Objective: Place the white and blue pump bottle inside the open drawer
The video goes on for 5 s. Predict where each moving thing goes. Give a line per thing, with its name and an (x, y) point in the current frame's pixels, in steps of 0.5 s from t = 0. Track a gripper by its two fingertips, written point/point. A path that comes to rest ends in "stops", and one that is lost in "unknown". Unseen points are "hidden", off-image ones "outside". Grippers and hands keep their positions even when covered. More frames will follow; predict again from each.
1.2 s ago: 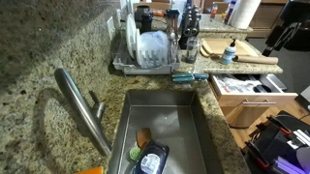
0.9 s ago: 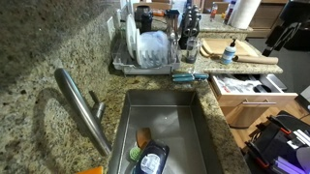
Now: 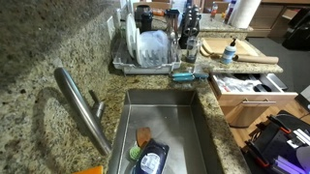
gripper: (302, 38)/(286, 38) (304, 34)/(286, 33) (293, 15)/(275, 10) (291, 20)/(272, 15) (263, 29)/(249, 22) (262, 32)/(247, 27) (252, 39)/(238, 34) (245, 40)/(233, 34) (243, 42)/(230, 36) (241, 43)/(228, 38) (238, 45)/(229, 42)

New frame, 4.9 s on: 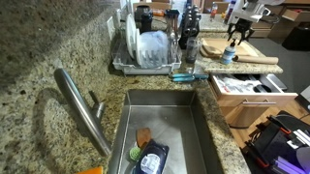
white and blue pump bottle: (229, 53) (229, 53) (231, 54) (235, 56) (239, 58) (242, 62) (239, 73) (237, 82) (233, 81) stops
gripper: (239, 45)/(229, 41) (235, 46)/(231, 44) (237, 46)/(233, 44) (240, 43)/(236, 41) (245, 48)/(240, 47) (248, 51)/(243, 49) (243, 67)/(238, 66) (239, 75)/(235, 74) (234, 73)/(230, 71) (239, 75)/(229, 70) (258, 61)/(242, 57)

